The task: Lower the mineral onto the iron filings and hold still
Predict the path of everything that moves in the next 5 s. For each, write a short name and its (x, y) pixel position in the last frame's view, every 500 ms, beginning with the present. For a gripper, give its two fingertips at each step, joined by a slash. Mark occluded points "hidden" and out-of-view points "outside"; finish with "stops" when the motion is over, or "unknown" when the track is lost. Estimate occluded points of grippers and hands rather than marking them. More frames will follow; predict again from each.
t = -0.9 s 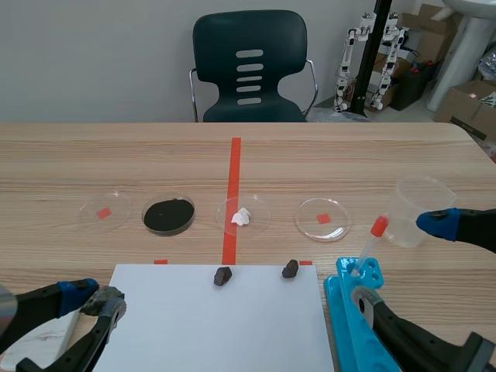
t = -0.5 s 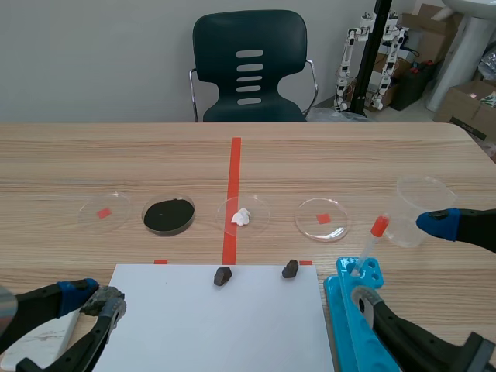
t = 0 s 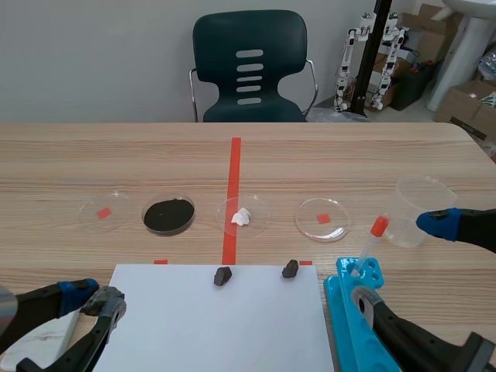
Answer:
gray mineral rock: (102, 301) (105, 272) hidden hidden hidden hidden hidden hidden hidden hidden hidden
robot's left gripper: (94, 293)/(108, 302) (99, 272)/(112, 276) (145, 201)/(155, 202) (165, 200)/(173, 200) (161, 210)/(169, 210) (167, 212)/(174, 212) (167, 212)/(174, 212) (166, 212)/(174, 212) (170, 200)/(178, 200) (138, 169)/(147, 172) (121, 248)/(131, 255)

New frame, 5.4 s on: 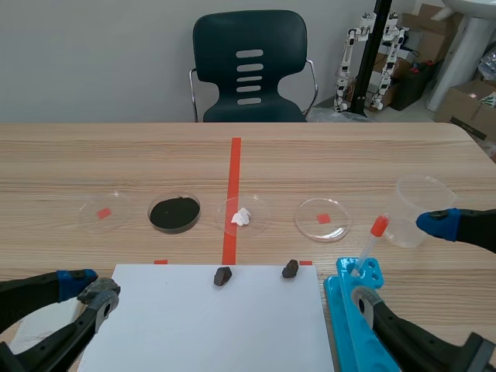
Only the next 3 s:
robot's left gripper: (94, 283)/(105, 293) (86, 276)/(97, 286) stops

